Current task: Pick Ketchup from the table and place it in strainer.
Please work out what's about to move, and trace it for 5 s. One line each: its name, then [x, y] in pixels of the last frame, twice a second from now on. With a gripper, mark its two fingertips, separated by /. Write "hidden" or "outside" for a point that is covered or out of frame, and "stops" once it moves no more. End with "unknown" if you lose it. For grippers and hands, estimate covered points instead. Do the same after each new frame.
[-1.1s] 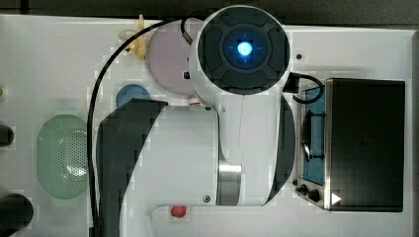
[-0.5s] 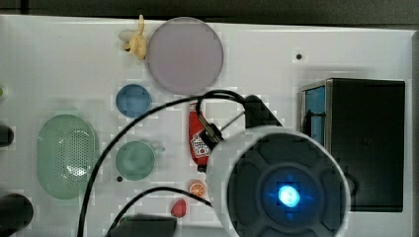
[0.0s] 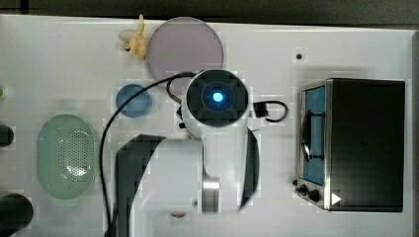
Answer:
red ketchup bottle: [199, 137] hidden [199, 137] [198, 136] [197, 135] [195, 134] [149, 140] [97, 146] [61, 151] [62, 152] [69, 153]
gripper: [225, 143]/[193, 122] [219, 146]/[189, 140] [218, 131]/[189, 133] [216, 141]/[190, 144] [213, 140]/[193, 143] [215, 144]/[195, 147] [200, 121]/[173, 125] [103, 133]/[75, 137] [68, 165]/[43, 169] [70, 167]/[45, 168] [74, 163]/[42, 162]

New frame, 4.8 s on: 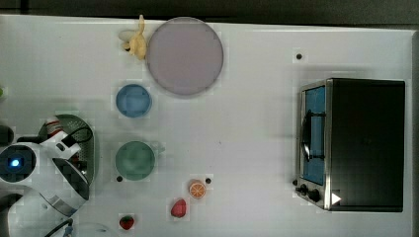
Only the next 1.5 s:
gripper: [77, 166]/[46, 167] [80, 155]/[46, 153] [99, 142]/[61, 128] [203, 125]/[171, 93]

